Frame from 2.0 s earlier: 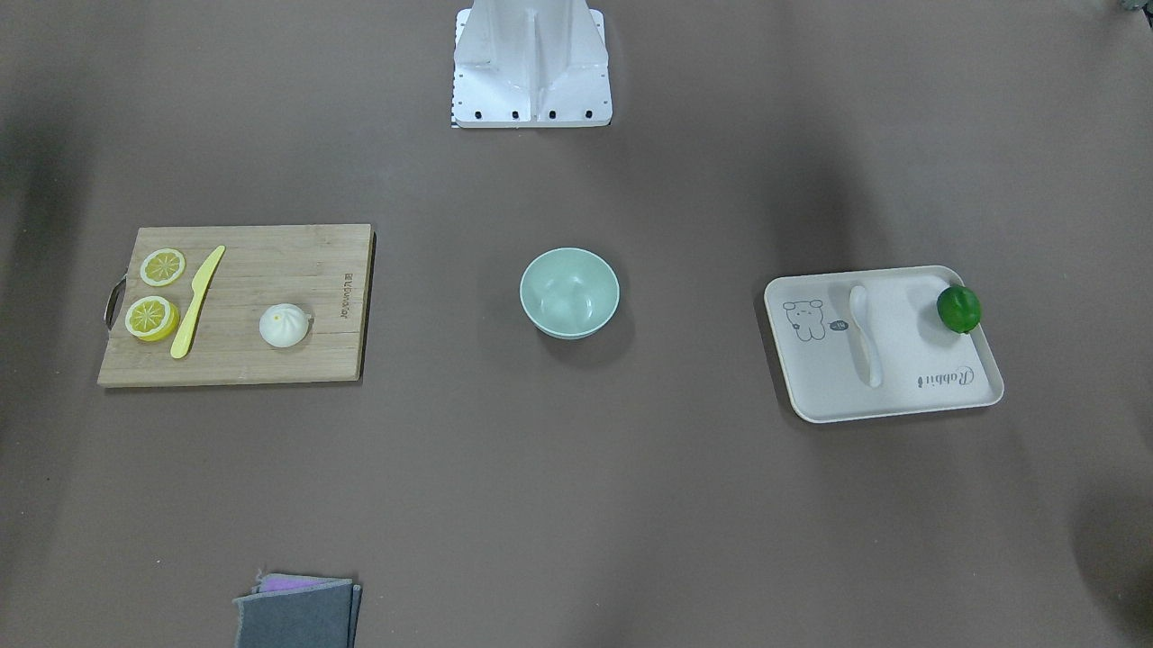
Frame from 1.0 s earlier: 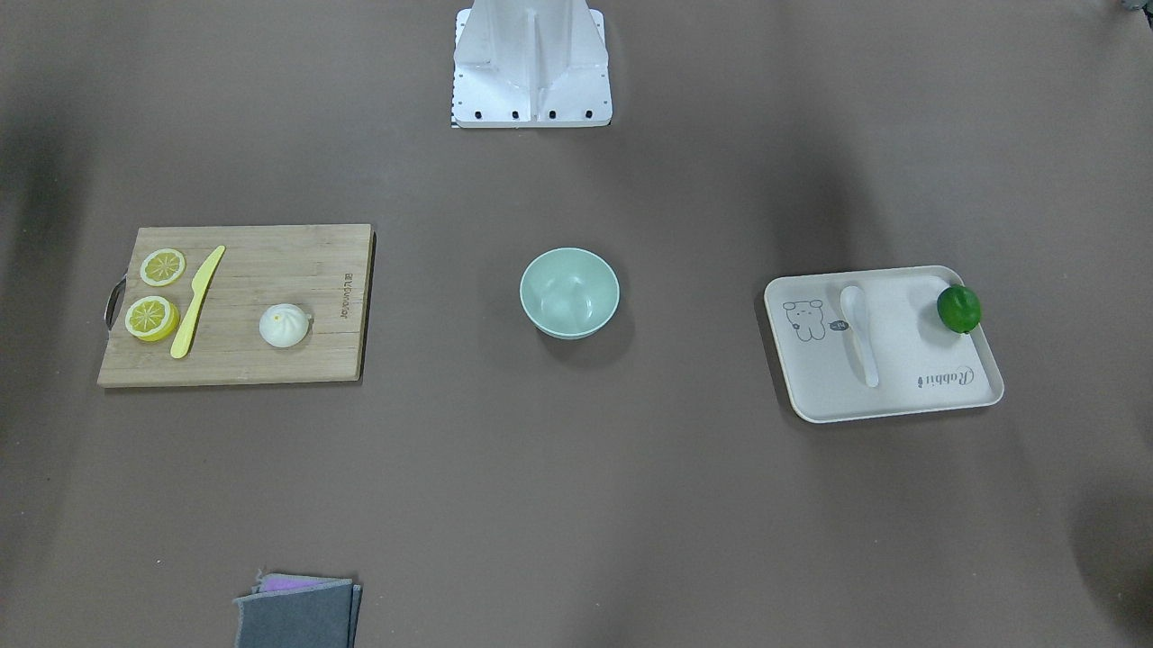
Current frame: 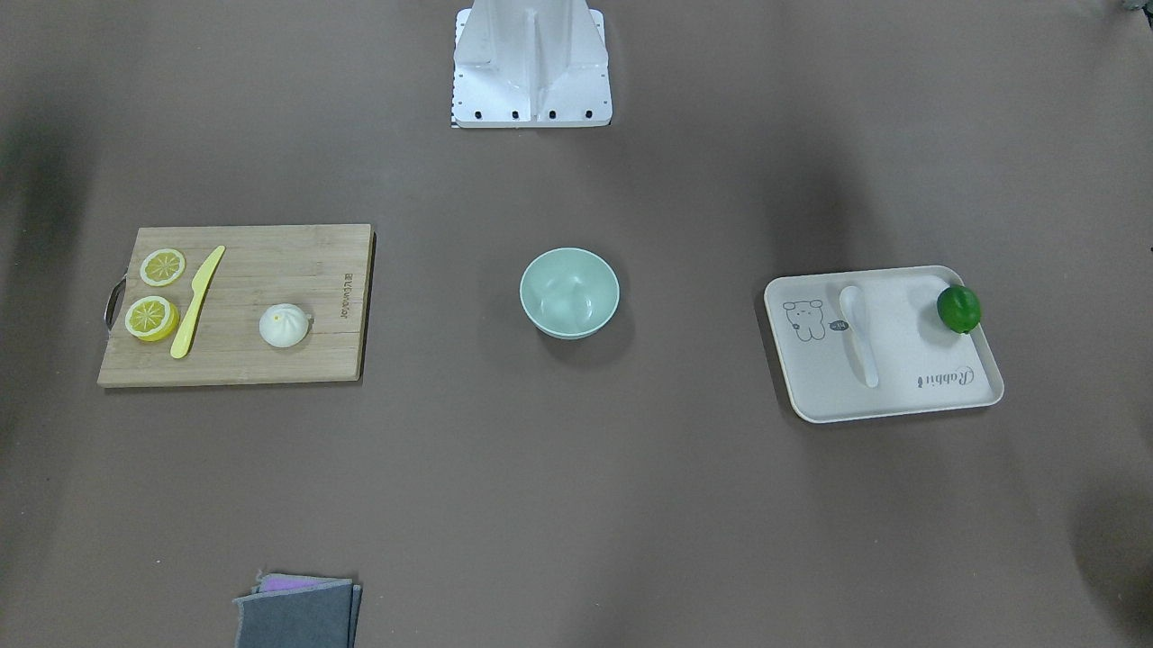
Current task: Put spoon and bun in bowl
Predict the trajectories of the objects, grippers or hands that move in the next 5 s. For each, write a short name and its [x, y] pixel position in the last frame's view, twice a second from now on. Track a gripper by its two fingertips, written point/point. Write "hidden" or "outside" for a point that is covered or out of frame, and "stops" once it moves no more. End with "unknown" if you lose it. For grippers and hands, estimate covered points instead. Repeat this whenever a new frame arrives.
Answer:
white spoon: [858, 331] [858, 331] [858, 331] [858, 331] [858, 331] [855, 332] [846, 335] [763, 327] [659, 317] [595, 313] [563, 312]
robot's left gripper: outside outside/[1133, 260] outside/[1086, 268] [1030, 308]/[966, 301] [925, 345]/[872, 338] [880, 349]/[844, 344] [860, 348]/[849, 346] [780, 346]/[776, 345] [632, 310]/[628, 309] [571, 310]/[566, 309] [571, 320]/[556, 318]
robot's right gripper: outside outside outside [59, 293]/outside [175, 295]/[104, 308] [221, 291]/[152, 304] [228, 290]/[160, 302] [264, 289]/[198, 301] [288, 289]/[222, 300] [308, 292]/[244, 303] [311, 303]/[248, 313]

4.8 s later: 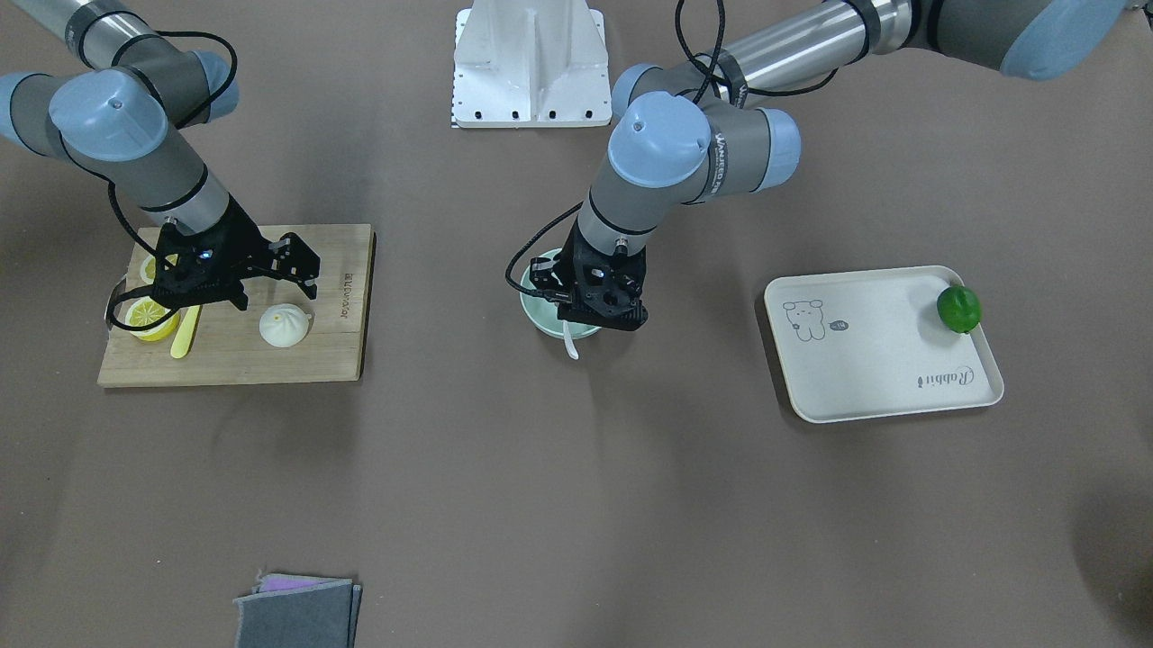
white steamed bun: [283, 326] [289, 325] [296, 324] [359, 311] [483, 284] [563, 280] [579, 286] stops
robot's left gripper: [568, 316]/[563, 315] [588, 323]/[540, 314] [604, 329]/[539, 318] [664, 338]/[596, 323] [846, 343]/[780, 319] [918, 346]/[851, 320] [927, 348]/[861, 325] [968, 354]/[899, 336] [1101, 352]/[1020, 331] outside outside
robot's right gripper: [312, 296]/[248, 307] [306, 311]/[247, 320] [295, 319]/[272, 322] [330, 315]/[322, 317] [477, 280]/[470, 281] [577, 267]/[570, 268] [586, 265]/[550, 268] [472, 242]/[406, 250] [251, 282]/[175, 292] [19, 295]/outside outside

